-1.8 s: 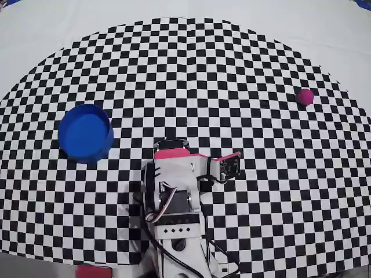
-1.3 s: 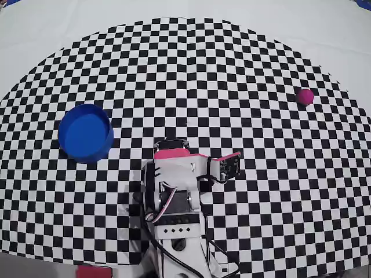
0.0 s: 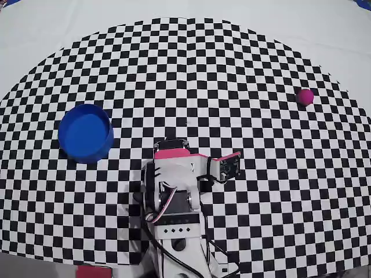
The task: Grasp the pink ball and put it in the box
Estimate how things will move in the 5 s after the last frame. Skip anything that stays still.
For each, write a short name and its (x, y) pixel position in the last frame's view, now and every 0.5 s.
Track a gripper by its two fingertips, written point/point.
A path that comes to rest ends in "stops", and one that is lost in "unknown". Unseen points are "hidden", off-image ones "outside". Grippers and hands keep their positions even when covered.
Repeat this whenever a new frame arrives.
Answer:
gripper: (176, 124)/(175, 124) (176, 124)/(175, 124) (176, 124)/(175, 124) (176, 124)/(175, 124) (176, 124)/(175, 124) (179, 113)/(179, 113) (182, 86)/(174, 78) (185, 79)/(166, 78) (188, 76)/(168, 76) (209, 78)/(189, 76) (235, 82)/(216, 77)

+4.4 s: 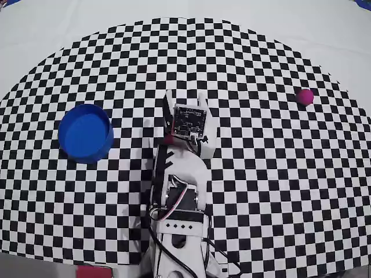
gripper: (204, 77)/(185, 76) (230, 81)/(210, 76) (256, 89)/(237, 82) (277, 100)/(259, 90) (294, 111)/(278, 100) (297, 116)/(279, 102) (296, 118)/(278, 105) (294, 121)/(277, 108) (294, 121)/(277, 108) (296, 115)/(279, 103) (302, 108)/(285, 96)

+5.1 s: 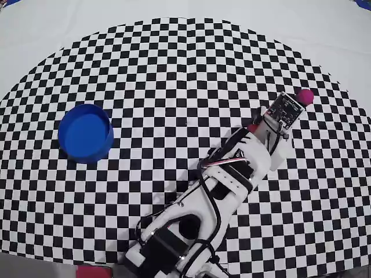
gripper: (302, 107)/(286, 95) (307, 104)/(291, 93) (315, 106)/(299, 94) (317, 104)/(302, 92) (319, 98)/(303, 85) (322, 97)/(305, 84) (325, 94)/(308, 81) (328, 92)/(312, 79) (331, 92)/(316, 79) (333, 90)/(318, 77) (332, 87)/(317, 75)

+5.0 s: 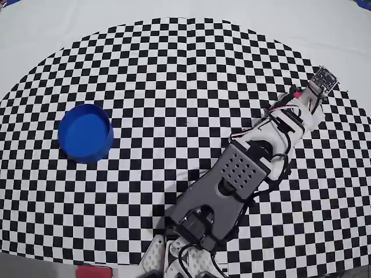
gripper: (332, 87)/(317, 75) (332, 87)/(317, 76) (334, 85)/(319, 73) (333, 87)/(318, 75) (333, 88)/(318, 76) (333, 87)/(319, 75) (333, 87)/(319, 76) (334, 87)/(319, 75) (333, 87)/(319, 76) (333, 87)/(320, 77) (333, 88)/(326, 83)

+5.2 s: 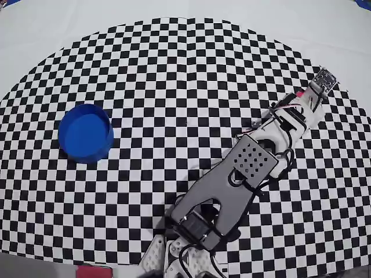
gripper: (333, 88)/(326, 83) (340, 76)/(333, 71) (343, 70)/(335, 63) (342, 75)/(334, 68) (322, 68)/(312, 61) (280, 46)/(269, 41) (238, 36)/(227, 34) (201, 34)/(190, 33) (170, 38)/(158, 40) (132, 52)/(121, 55) (106, 65)/(96, 70)

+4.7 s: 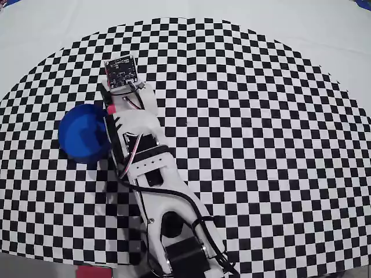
gripper: (121, 56)/(111, 60) (98, 71)/(88, 76) (88, 79)/(78, 85) (85, 87)/(75, 93) (82, 90)/(73, 97) (83, 94)/(74, 100) (82, 98)/(73, 104) (83, 101)/(75, 107) (85, 104)/(76, 110) (83, 101)/(75, 107) (82, 100)/(74, 106)

